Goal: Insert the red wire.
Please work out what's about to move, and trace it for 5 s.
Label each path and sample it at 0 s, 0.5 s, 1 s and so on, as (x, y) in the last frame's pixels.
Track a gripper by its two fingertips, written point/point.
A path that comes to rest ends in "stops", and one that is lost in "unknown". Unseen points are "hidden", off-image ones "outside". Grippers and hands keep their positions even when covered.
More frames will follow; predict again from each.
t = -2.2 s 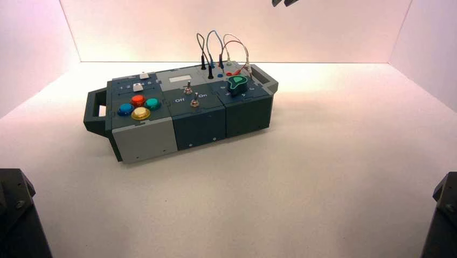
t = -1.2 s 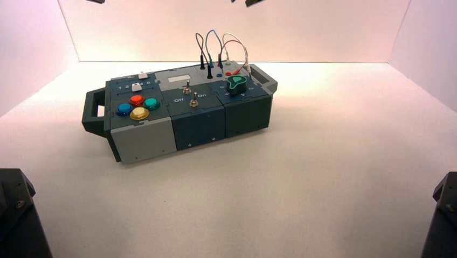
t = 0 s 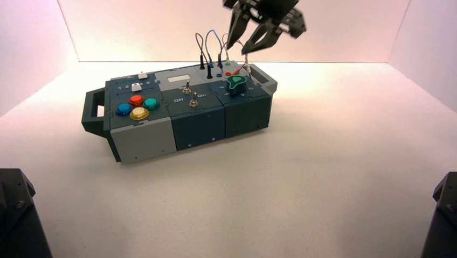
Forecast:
robot's right gripper: (215, 40)/(250, 54) (214, 52)/(248, 65) (228, 51)/(260, 63) (225, 50)/(256, 62) (223, 43)/(256, 57) (218, 59)/(251, 70) (222, 57)/(253, 69) (220, 58)/(251, 69) (222, 62)/(247, 71) (232, 66)/(239, 69) (234, 63)/(234, 63)

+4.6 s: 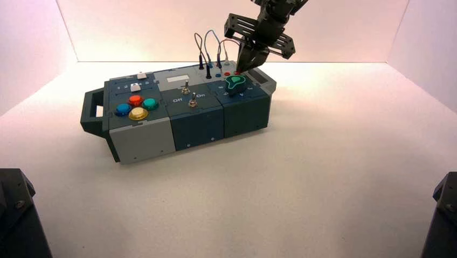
red wire with plug: (232, 56) (227, 52) (221, 48) (220, 48) (220, 49) (217, 52) (217, 52) (222, 50) stops
robot's right gripper: (234, 67)/(237, 68) (234, 58)/(234, 58) (226, 46)/(226, 46) (226, 48)/(227, 48) (229, 47)/(229, 47) (218, 54)/(218, 54) (221, 52)/(221, 52) (227, 50)/(227, 50) stops

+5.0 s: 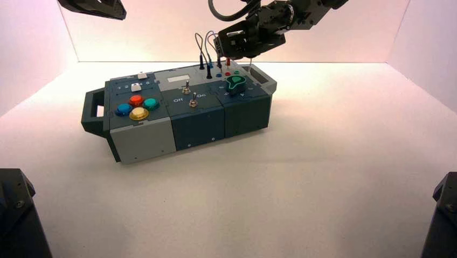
robot's right gripper: (227, 51)/(227, 51) (226, 51)/(227, 51) (226, 52)/(226, 52) (227, 54)/(227, 54) (227, 55)/(227, 55) (227, 58)/(227, 58) (226, 60)/(226, 60) (226, 61)/(226, 61) (218, 66)/(235, 62) (215, 58)/(238, 54) (216, 52)/(244, 48)

